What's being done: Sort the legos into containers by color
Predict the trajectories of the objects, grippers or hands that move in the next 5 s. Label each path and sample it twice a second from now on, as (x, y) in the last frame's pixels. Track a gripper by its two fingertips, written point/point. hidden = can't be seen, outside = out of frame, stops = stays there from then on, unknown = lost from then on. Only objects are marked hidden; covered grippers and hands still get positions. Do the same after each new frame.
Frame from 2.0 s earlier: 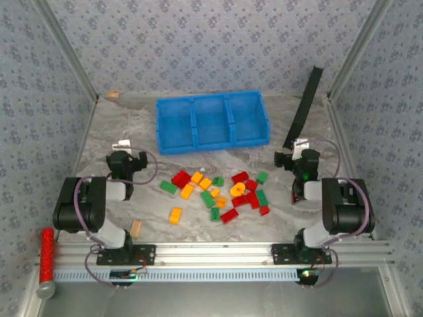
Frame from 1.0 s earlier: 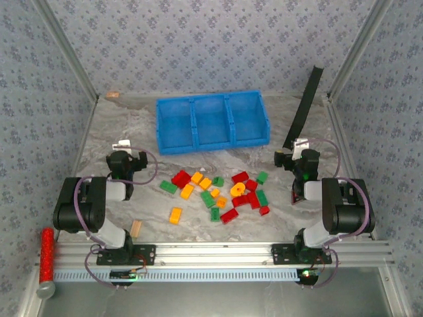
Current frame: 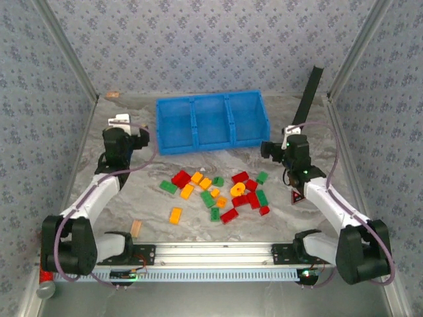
small square green brick: (262, 177) (262, 177) (262, 177) (262, 177) (266, 158) hidden hidden (241, 126) (241, 126) hidden (241, 126)
robot's left gripper: (116, 129)/(141, 127) (135, 113)/(162, 116) (140, 119)/(166, 124) (142, 123)/(168, 129) (151, 151)/(176, 156) (149, 186)/(172, 178) (154, 191)/(175, 181) (167, 190)/(187, 189) (167, 214)/(188, 216) (172, 217)/(183, 218) (178, 203)/(185, 203)
robot's right gripper: (267, 143)/(291, 144) (262, 166)/(280, 177) (257, 173)/(271, 181) (259, 175)/(266, 178) (263, 144)/(271, 146) (252, 120)/(259, 121) (240, 123)/(247, 122) (240, 124)/(250, 123) (240, 124)/(251, 122) (234, 139)/(247, 137) (216, 193)/(230, 190)

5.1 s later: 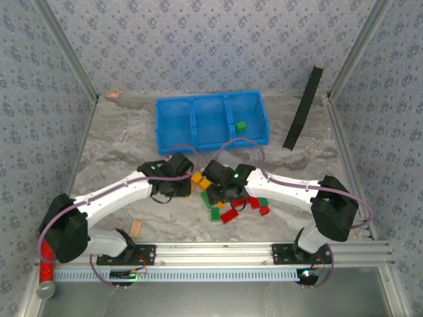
short green brick: (215, 214) (215, 214) (215, 214) (215, 215) (215, 214) (220, 203) hidden hidden (252, 122) (252, 124) (253, 127)
robot's left gripper: (179, 191)/(186, 191) (179, 142)/(186, 142) (174, 131)/(180, 130) (176, 135)/(183, 135) (173, 135)/(186, 135) (174, 119)/(190, 119) (163, 160)/(179, 163) (167, 170)/(181, 175) (169, 175)/(181, 179) (174, 175)/(182, 178) (174, 175)/(180, 176)
robot's right gripper: (214, 197)/(228, 194) (206, 206)/(221, 203) (206, 207)/(221, 204) (208, 213)/(219, 210) (210, 213)/(216, 211) (217, 194)/(223, 193) (245, 143)/(251, 143) (250, 122)/(255, 122) (249, 120)/(254, 120) (247, 121)/(255, 121) (245, 122)/(256, 123)

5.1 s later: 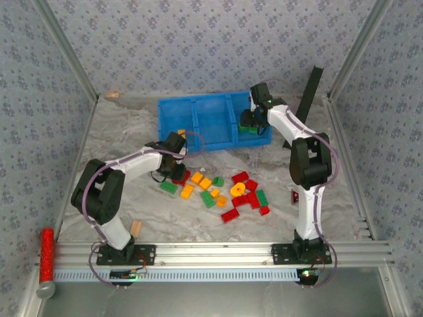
robot's right gripper: (245, 122)/(257, 122) (246, 125)/(258, 125) (246, 126)/(258, 126) (246, 127)/(258, 127) (245, 128)/(257, 127) (245, 127)/(257, 126) (243, 127)/(256, 126) (243, 127)/(255, 126) (245, 135)/(257, 134) stops

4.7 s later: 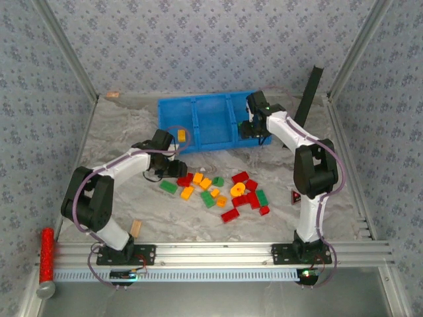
long red brick: (182, 179) (182, 178) (180, 178) (179, 178) (193, 149) (217, 139) stops
long red brick: (240, 177) (240, 177) (240, 177) (240, 177) (240, 177) (240, 177) (240, 177) (235, 173) (231, 169) (228, 167) (228, 167)
small square red brick: (251, 185) (251, 185) (251, 185) (251, 185) (251, 185) (251, 185) (251, 185) (246, 179) (240, 174) (237, 170) (237, 170)
long red brick: (253, 200) (253, 200) (253, 200) (253, 200) (253, 200) (253, 200) (253, 200) (249, 195) (245, 189) (242, 186) (241, 186)
robot's left gripper: (173, 175)/(184, 174) (176, 169)/(188, 168) (178, 171)/(185, 171) (178, 171)/(183, 171) (192, 140)/(196, 140) (216, 130)/(220, 131) (217, 130)/(223, 131) (213, 132)/(224, 133) (202, 128)/(215, 131) (181, 167)/(195, 169) (178, 171)/(192, 174)
robot's right gripper: (246, 134)/(258, 133) (245, 135)/(257, 134) (246, 135)/(259, 133) (251, 145)/(264, 143) (252, 176)/(266, 176) (254, 194)/(268, 196) (260, 196)/(273, 200) (254, 191)/(267, 194) (246, 181)/(258, 183) stops

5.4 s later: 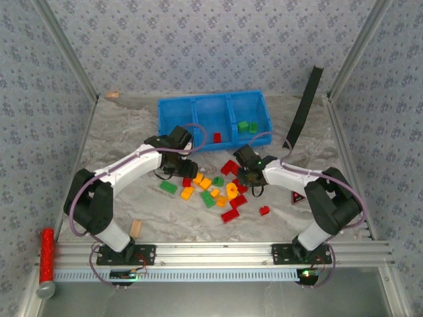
long red brick: (187, 180) (187, 180) hidden hidden hidden hidden hidden (208, 133) hidden hidden (215, 135)
long green brick: hidden hidden hidden (251, 125) (250, 128) (247, 132) (245, 133) stops
robot's left gripper: (178, 172)/(192, 175) (179, 178)/(193, 180) (181, 183)/(193, 185) (181, 183)/(192, 185) (180, 182)/(189, 184) (180, 182)/(186, 183) (190, 157)/(197, 158) (206, 143)/(212, 145) (210, 139)/(216, 141) (209, 138)/(219, 141) (208, 123)/(221, 126)
robot's right gripper: (244, 180)/(251, 180) (251, 182)/(256, 182) (263, 159)/(267, 160) (257, 128)/(262, 128) (248, 126)/(253, 126) (247, 133)/(256, 133) (249, 129)/(261, 129) (245, 167)/(259, 167) (239, 175)/(255, 171) (234, 176)/(248, 169) (232, 177)/(244, 169)

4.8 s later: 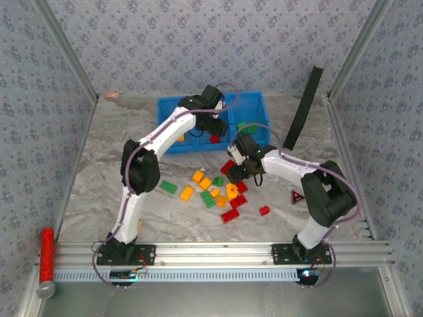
long red brick: (215, 135) (215, 135) (215, 135) (215, 135) hidden hidden hidden (223, 136) stops
long yellow brick: (187, 193) (187, 193) (187, 193) (187, 193) (187, 193) (187, 193) (187, 193) (185, 184) (180, 160) (176, 137) (179, 136)
robot's left gripper: (208, 129)/(221, 132) (197, 135)/(210, 139) (176, 181)/(189, 187) (179, 183)/(193, 189) (180, 187)/(194, 192) (180, 189)/(194, 194) (184, 189)/(194, 192) (186, 190)/(192, 192) (182, 159)/(189, 160) (174, 133)/(180, 133) (177, 132)/(182, 132)
robot's right gripper: (232, 177)/(246, 170) (234, 176)/(242, 172) (239, 167)/(245, 164) (225, 129)/(232, 127) (210, 135)/(216, 132) (207, 139)/(214, 135) (206, 136)/(217, 131) (215, 126)/(228, 120) (226, 163)/(240, 153) (202, 193)/(211, 178) (175, 194)/(181, 177)

